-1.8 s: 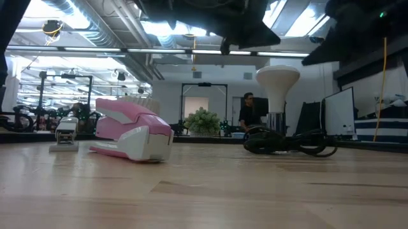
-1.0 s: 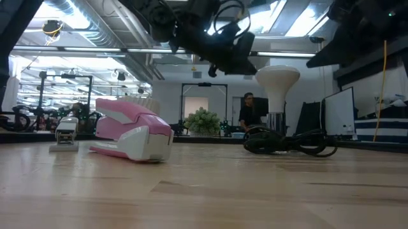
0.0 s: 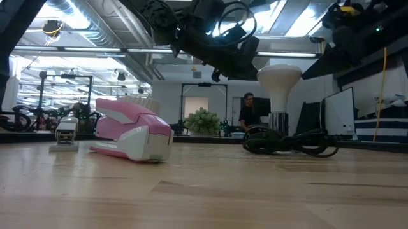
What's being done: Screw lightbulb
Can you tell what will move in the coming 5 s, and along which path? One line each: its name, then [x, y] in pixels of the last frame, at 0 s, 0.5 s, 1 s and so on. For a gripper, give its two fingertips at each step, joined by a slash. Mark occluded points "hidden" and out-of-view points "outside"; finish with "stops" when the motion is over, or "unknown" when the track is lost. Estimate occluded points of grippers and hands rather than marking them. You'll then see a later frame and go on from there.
white light bulb: [279, 87] [286, 85] [289, 84] [285, 85] [281, 86] stops
chrome lamp socket: [279, 132] [287, 133] [290, 133] [285, 133] [281, 133] stops
bundled black power cord: [290, 142] [298, 143] [303, 144] stops
robot's left gripper: [264, 77]/[264, 77] [267, 77]/[267, 77] [273, 79]/[273, 79] [270, 81]/[270, 81] [255, 82]/[255, 82] [253, 65]/[253, 65] [253, 71]/[253, 71] [258, 72]/[258, 72] [260, 72]/[260, 72] [267, 67]/[267, 67] [269, 63]/[269, 63]
robot's right gripper: [302, 77]/[302, 77] [301, 80]/[301, 80] [297, 92]/[297, 92] [284, 99]/[284, 99] [302, 112]/[302, 112] [311, 72]/[311, 72] [302, 58]/[302, 58] [298, 69]/[298, 69] [298, 71]/[298, 71] [299, 76]/[299, 76] [298, 75]/[298, 75]

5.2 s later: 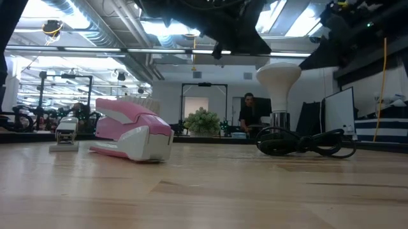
white light bulb: [279, 86] [279, 86] [279, 86] [279, 86] [282, 86] [282, 87] [266, 95] [231, 112] [198, 127] [186, 128] [184, 128]
chrome lamp socket: [280, 133] [280, 133] [280, 133] [283, 133] [290, 133] [298, 133] [301, 133] stops
bundled black power cord: [305, 142] [305, 142] [305, 142] [307, 143] [325, 143] [347, 143] stops
robot's left gripper: [270, 52]/[270, 52] [261, 51]/[261, 51] [258, 69]/[258, 69] [260, 72]/[260, 72] [263, 70]/[263, 70] [265, 72]/[265, 72] [264, 72]/[264, 72] [263, 74]/[263, 74] [258, 82]/[258, 81] [256, 81]/[261, 80] [250, 37]/[254, 34]
robot's right gripper: [299, 68]/[299, 69] [310, 39]/[310, 39] [298, 65]/[298, 65] [293, 68]/[293, 68] [297, 79]/[297, 79] [298, 80]/[298, 80] [297, 87]/[297, 87] [297, 86]/[297, 86] [297, 87]/[297, 87] [297, 87]/[297, 87] [295, 51]/[295, 51]

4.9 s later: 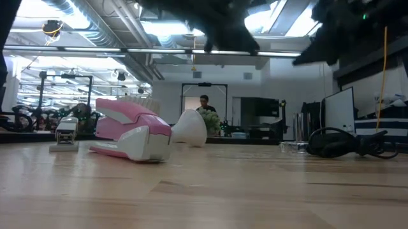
white light bulb: [185, 128] [178, 128] [171, 128] [171, 128] [174, 128] [177, 128] [180, 128] [182, 128] stops
small white stapler: [66, 134] [66, 134] [66, 134] [66, 134] [66, 134] [66, 134] [63, 135] [53, 136] stops
robot's left gripper: [255, 55]/[260, 52] outside outside outside [152, 56]/[152, 52] [135, 83]/[134, 80] [120, 114]/[118, 112] [104, 135]/[102, 135] [111, 108]/[109, 106] [112, 65]/[110, 60] [111, 55]/[109, 50]
robot's right gripper: [294, 66]/[294, 66] [316, 5]/[316, 5] outside outside [347, 31]/[347, 31] [338, 70]/[338, 70] [336, 72]/[336, 72] stops

